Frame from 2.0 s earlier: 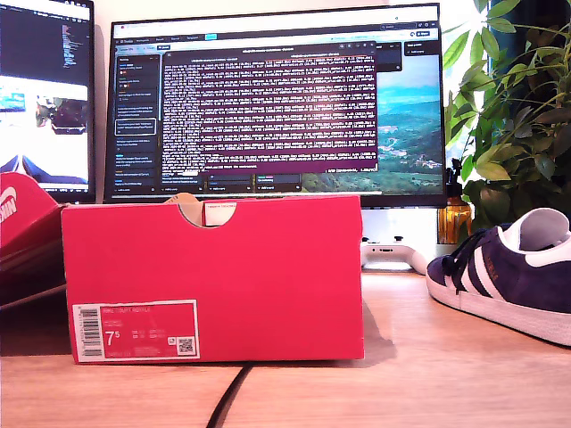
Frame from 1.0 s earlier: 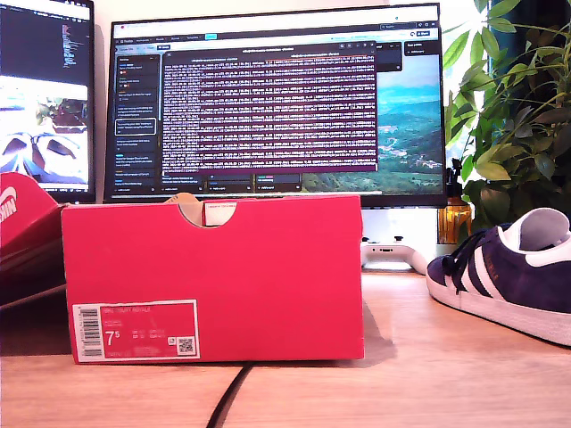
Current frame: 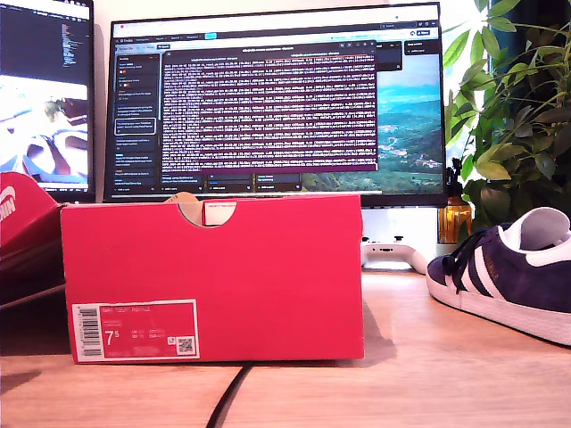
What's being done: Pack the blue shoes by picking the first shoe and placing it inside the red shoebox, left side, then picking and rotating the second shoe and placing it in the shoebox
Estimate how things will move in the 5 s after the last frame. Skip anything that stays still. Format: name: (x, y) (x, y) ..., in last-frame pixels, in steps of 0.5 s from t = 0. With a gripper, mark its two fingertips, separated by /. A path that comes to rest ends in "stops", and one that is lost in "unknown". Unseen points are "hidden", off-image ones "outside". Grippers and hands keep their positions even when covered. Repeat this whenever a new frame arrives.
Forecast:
blue sneaker with white stripes: (512, 278) (512, 278) (512, 278) (512, 279) (512, 280) (481, 241) (443, 192) (396, 156) (317, 169) (238, 183) (216, 189)
red shoebox: (194, 276) (194, 276) (195, 276) (196, 276) (198, 276) (199, 276) (199, 276) (201, 275) (204, 270) (207, 266) (200, 268)
left gripper: outside outside (55, 254)/(55, 262) (64, 252)/(64, 260) (72, 251)/(72, 259) (75, 252)/(75, 259) (75, 253)/(75, 260) (76, 256)/(76, 263) (77, 265)/(76, 272) (78, 275)/(76, 281) (74, 269)/(74, 276)
right gripper: outside outside outside outside (509, 287)/(544, 263) (467, 248)/(500, 229) (416, 198)/(444, 186) (359, 160)/(384, 154) (280, 165)/(304, 165) (201, 169)/(225, 177) (175, 180)/(201, 186)

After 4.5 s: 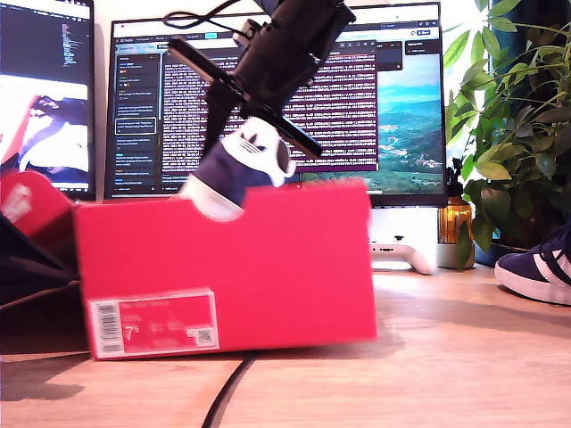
blue sneaker with white stripes: (238, 183) (216, 189) (194, 196) (180, 214) (202, 213) (194, 221) (181, 237) (176, 252) (176, 255) (177, 265) (181, 267)
red shoebox: (207, 266) (200, 268) (194, 270) (182, 271) (183, 270) (183, 271) (180, 271) (178, 272) (178, 271) (180, 272) (185, 272)
left gripper: (78, 275)/(76, 281) (74, 269)/(74, 276) (71, 263)/(71, 271) (62, 257)/(62, 265) (63, 256)/(63, 264) (64, 261)/(64, 269) (59, 273)/(60, 282) (54, 290)/(56, 301) stops
right gripper: (201, 169)/(225, 177) (175, 180)/(201, 186) (150, 190)/(177, 196) (132, 193)/(183, 207) (169, 204)/(196, 211) (154, 204)/(190, 213) (134, 201)/(182, 213) (137, 202)/(182, 213) (142, 209)/(182, 221) (130, 238)/(171, 248) (132, 226)/(176, 235)

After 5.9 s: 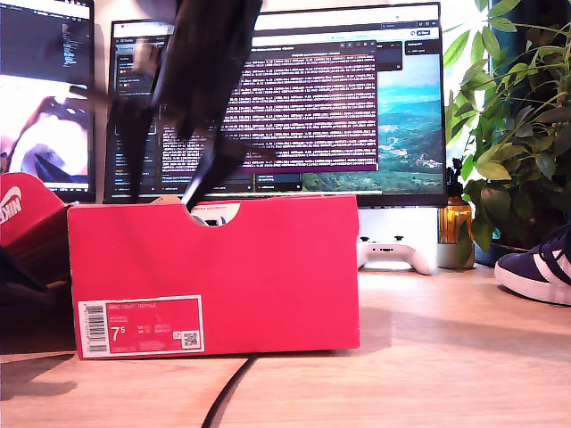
blue sneaker with white stripes: (553, 269) (553, 269) (553, 269) (553, 269) (553, 269) (553, 269) (553, 269) (553, 269) (546, 249) (528, 197) (480, 157)
right gripper: (134, 203)/(186, 210) (258, 174)/(313, 173) (346, 180)/(390, 177) (413, 169)/(475, 150) (474, 120)/(534, 120) outside outside outside outside outside outside

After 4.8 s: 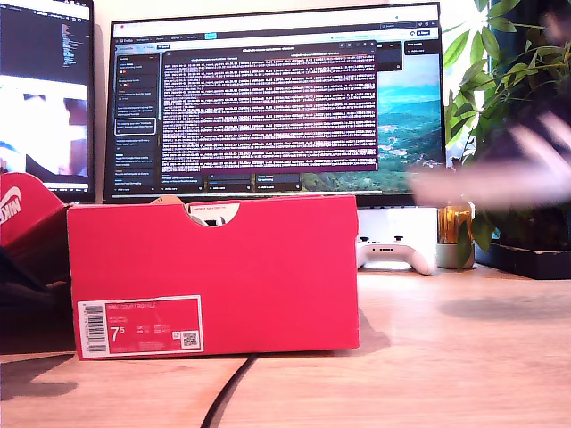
blue sneaker with white stripes: (517, 166) (423, 144) (329, 122) (274, 125) (279, 164) (284, 203) (286, 214) (289, 225) (283, 248) (278, 269) (278, 269)
left gripper: (47, 289)/(50, 299) (58, 273)/(59, 282) (68, 257)/(68, 265) (73, 246)/(73, 254) (72, 243)/(72, 251) (70, 240)/(70, 248) (70, 240)/(70, 248) (70, 240)/(70, 248) (71, 240)/(71, 248) (62, 241)/(62, 248) (42, 243)/(42, 250)
right gripper: outside outside outside (296, 104)/(309, 108) (290, 153)/(302, 157) (284, 202)/(294, 205) (287, 209)/(298, 212) (290, 216)/(301, 218) (275, 192)/(284, 194) (284, 156)/(290, 158) (329, 148)/(335, 148)

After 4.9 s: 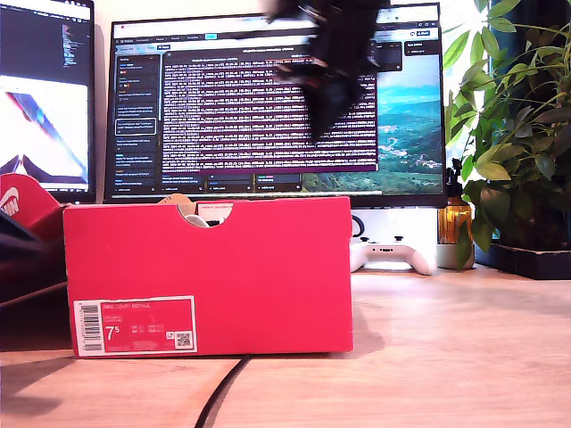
right gripper: (311, 142)/(317, 143) (375, 162)/(380, 162) (386, 139)/(391, 139) (437, 106)/(443, 106) (526, 107)/(533, 107) outside outside outside outside outside outside

